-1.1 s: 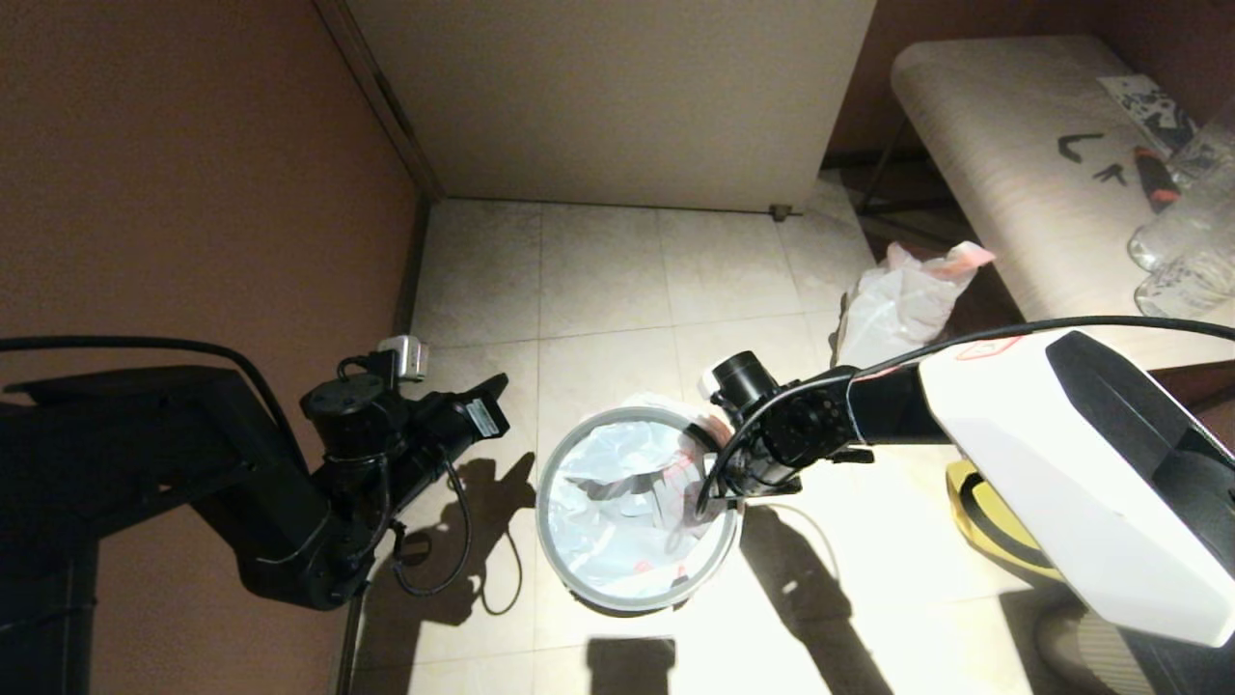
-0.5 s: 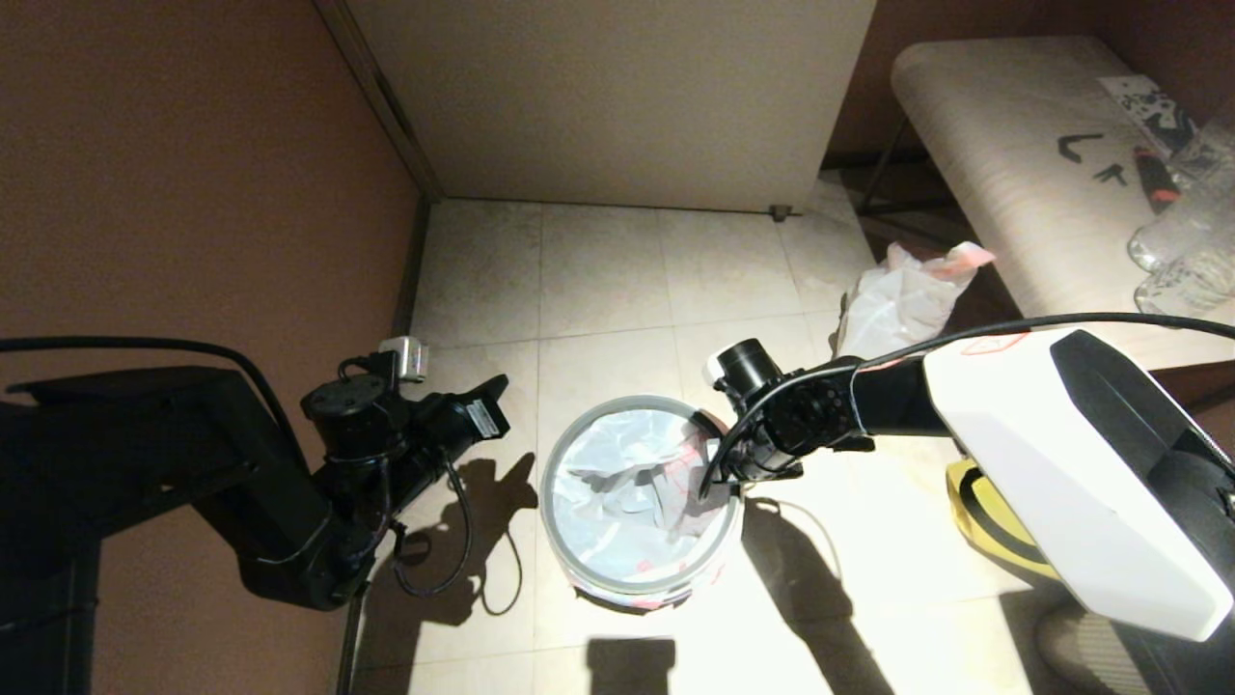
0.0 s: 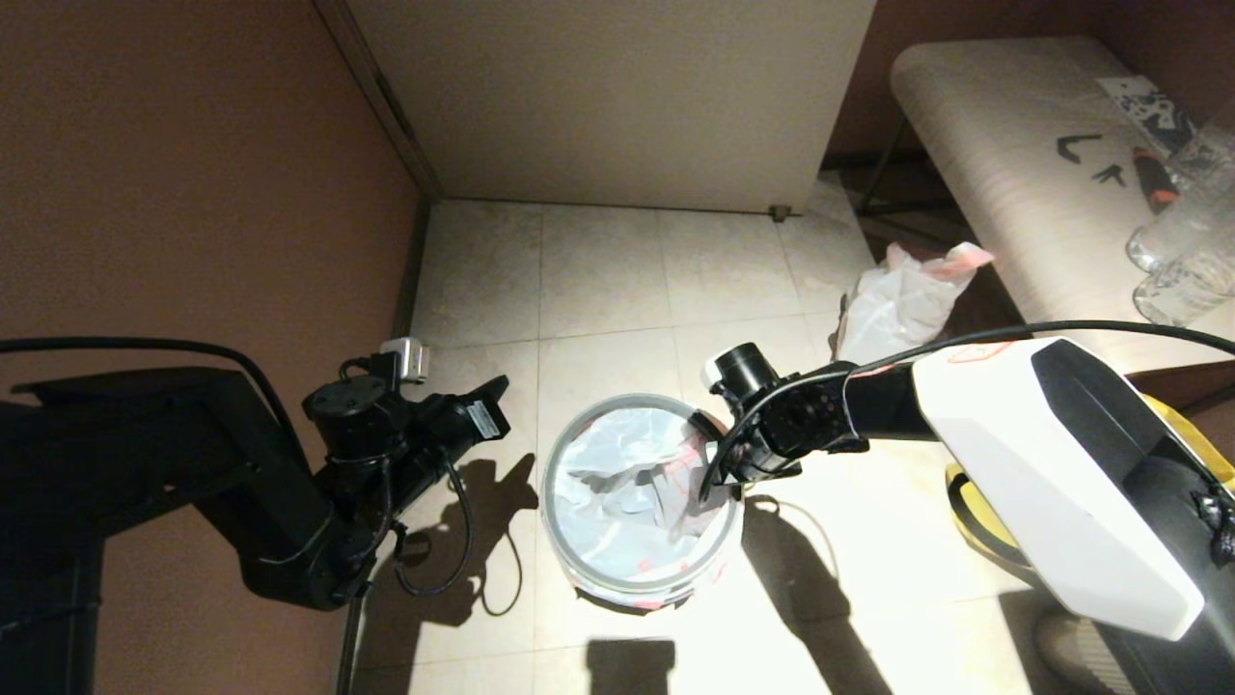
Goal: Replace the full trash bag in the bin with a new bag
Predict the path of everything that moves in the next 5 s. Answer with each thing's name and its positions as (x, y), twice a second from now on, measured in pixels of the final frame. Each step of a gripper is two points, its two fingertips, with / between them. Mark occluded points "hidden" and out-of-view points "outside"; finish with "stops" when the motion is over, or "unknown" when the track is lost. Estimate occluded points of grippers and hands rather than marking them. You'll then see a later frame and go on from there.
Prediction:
robot's left gripper: (503, 382)/(504, 382) (504, 383)/(505, 383) (504, 384)/(505, 383) (520, 402)/(521, 401) (554, 461)/(555, 461) (556, 495)/(557, 495) (553, 497)/(554, 497) (553, 494)/(554, 494) (548, 471)/(548, 471) (506, 398)/(507, 398) (420, 431)/(422, 432)
robot's right gripper: (737, 468)/(738, 468) (729, 463)/(731, 463) (714, 469)/(735, 464) (703, 466)/(759, 456) (707, 439)/(721, 439) (710, 445)/(711, 445) (712, 457)/(713, 457) (714, 454)/(714, 454) (731, 431)/(732, 431) (826, 401)/(828, 401) (1000, 434)/(1002, 434)

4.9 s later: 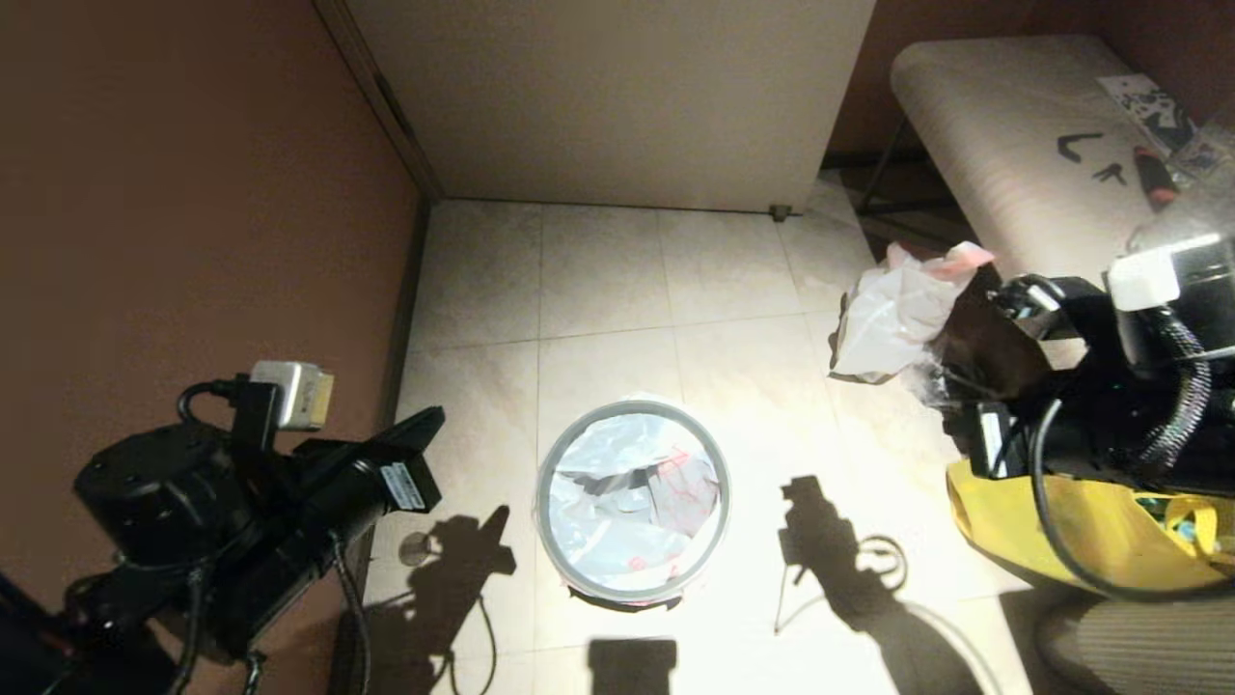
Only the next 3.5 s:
robot's left gripper: (437, 416)/(439, 416) (340, 460)/(342, 460) (147, 433)/(149, 432) outside outside outside outside outside
robot's right gripper: (948, 420)/(950, 420) (1157, 492)/(1160, 491) outside outside outside outside outside outside

